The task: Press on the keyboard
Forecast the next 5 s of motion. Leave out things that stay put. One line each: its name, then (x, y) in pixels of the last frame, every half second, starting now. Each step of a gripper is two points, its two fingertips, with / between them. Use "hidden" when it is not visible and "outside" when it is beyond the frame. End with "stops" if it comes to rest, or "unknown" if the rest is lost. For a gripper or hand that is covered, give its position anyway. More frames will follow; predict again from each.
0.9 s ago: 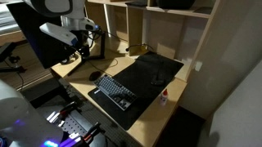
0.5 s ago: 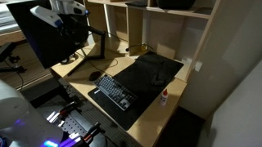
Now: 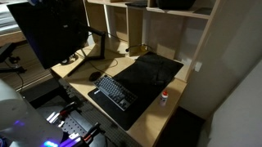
black two-finger gripper: (68, 35)/(79, 28) (62, 35)/(76, 29) (51, 35)/(68, 29) (58, 40)/(75, 34) (67, 49)/(87, 42) (78, 63)/(96, 56) (79, 92)/(98, 85) (85, 93)/(104, 86) (92, 103)/(109, 95) (97, 110)/(113, 101) (100, 110)/(115, 101)

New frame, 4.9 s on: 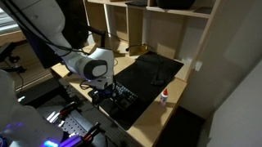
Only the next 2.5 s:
black two-finger gripper: (98, 110)/(114, 101) (106, 108)/(120, 99) (108, 107)/(119, 100) (112, 105)/(117, 102) (113, 104)/(115, 102) (113, 103)/(114, 102)

